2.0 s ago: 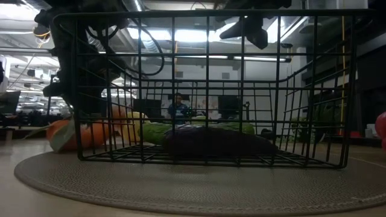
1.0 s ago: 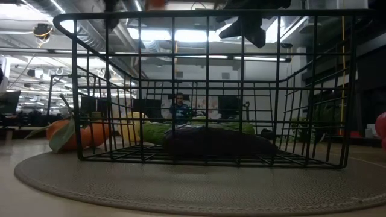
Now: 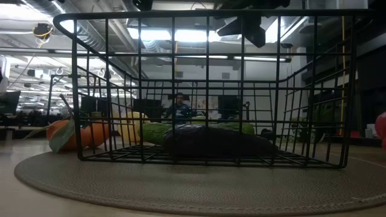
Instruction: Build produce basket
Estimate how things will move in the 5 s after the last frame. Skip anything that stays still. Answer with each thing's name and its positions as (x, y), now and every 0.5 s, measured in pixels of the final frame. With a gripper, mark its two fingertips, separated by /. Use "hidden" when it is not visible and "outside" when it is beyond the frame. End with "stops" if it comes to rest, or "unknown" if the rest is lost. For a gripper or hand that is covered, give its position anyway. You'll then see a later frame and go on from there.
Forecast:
leafy mandarin cluster: (75, 133) (75, 133) (75, 133) (75, 133) (75, 133) (75, 133) (75, 133) (76, 134) (79, 133) (83, 131) (80, 112)
robot's left gripper: outside outside outside (174, 2)/outside (124, 30)/(123, 11) (66, 87)/(66, 78) (81, 87)/(80, 75) (74, 120)/(72, 113) (76, 128)/(75, 123) (77, 126)/(77, 125) (70, 109)/(70, 109)

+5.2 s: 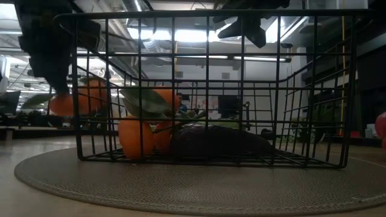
leafy mandarin cluster: (77, 101) (117, 40) (156, 0) (160, 22) (167, 131) stops
robot's left gripper: (66, 94)/(66, 94) (108, 42)/(108, 42) outside outside outside (171, 1)/outside (172, 7)/outside (171, 8)/outside outside outside (136, 6)/outside
robot's right gripper: (213, 27)/(216, 40) (213, 27)/(216, 40) (213, 27)/(216, 40) (213, 27)/(216, 40) (212, 29)/(216, 41) (212, 31)/(216, 42) (219, 60)/(225, 66) (214, 64)/(221, 70) (209, 93)/(217, 99) (219, 120)/(225, 121) (229, 132)/(233, 133)

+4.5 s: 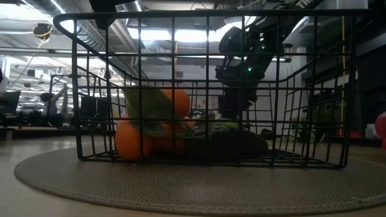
dark grape bunch: hidden hidden hidden hidden (205, 49) hidden hidden hidden (200, 105) stops
dark purple eggplant: (225, 143) (225, 143) (225, 143) (225, 143) (225, 143) (225, 143) (225, 143) (231, 143) (244, 143) stops
robot's left gripper: outside (136, 6)/outside (136, 8)/outside (135, 17)/(133, 3) (128, 19)/(126, 5) (129, 20)/(127, 6) (129, 20)/(127, 6) (130, 21)/(128, 7) (130, 21)/(128, 8) (131, 23)/(131, 11) (132, 24)/(131, 12)
robot's right gripper: (219, 120)/(225, 121) (229, 132)/(233, 133) (230, 133)/(232, 134) (217, 111)/(217, 111) (206, 30)/(206, 30) outside outside outside outside outside (200, 5)/(208, 7)

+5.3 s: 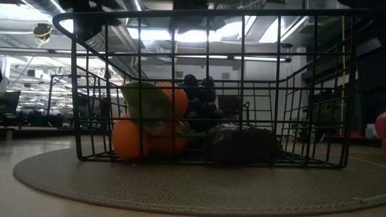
dark grape bunch: (200, 105) (200, 105) (200, 105) (200, 105) (200, 105) (200, 105) (200, 105) (200, 105) (200, 105) (200, 105) (195, 113)
pink dragon fruit: hidden hidden hidden hidden hidden hidden (165, 46) hidden hidden hidden (145, 96)
yellow fruit: hidden hidden hidden hidden hidden (120, 127) (104, 126) (112, 126) (110, 126) (107, 126) (100, 125)
robot's left gripper: (123, 25)/(121, 12) (110, 9)/outside (107, 3)/outside (105, 6)/outside (103, 7)/outside (104, 8)/outside (104, 9)/outside (104, 14)/outside stops
robot's right gripper: (171, 31)/(179, 34) (151, 86)/(159, 90) (148, 110)/(158, 112) (150, 130)/(161, 130) (150, 140)/(160, 141) (151, 121)/(154, 121) (164, 49)/(167, 52) outside outside outside outside

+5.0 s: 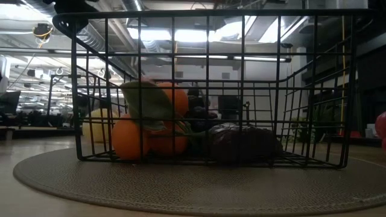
pink dragon fruit: (145, 96) (109, 118) stops
robot's left gripper: (103, 15)/(99, 1) (102, 17)/(98, 3) (100, 29)/(97, 17) (81, 68)/(81, 61) (92, 84)/(92, 79) (92, 112)/(95, 111) (90, 119)/(94, 122) (87, 116)/(92, 118) (114, 90)/(118, 86) (113, 104)/(115, 99) (103, 121)/(106, 120)

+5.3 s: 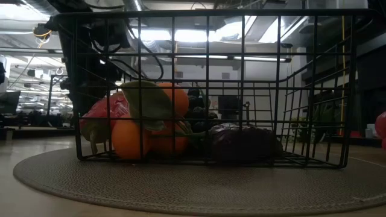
robot's left gripper: (92, 120)/(96, 122) (95, 114)/(100, 117) (103, 102)/(109, 102) (113, 107)/(118, 104) (106, 130)/(111, 129) (105, 130)/(110, 130) (100, 139)/(107, 139) (104, 138)/(112, 139) (105, 138)/(108, 139) (107, 137)/(107, 137) (122, 103)/(122, 103)

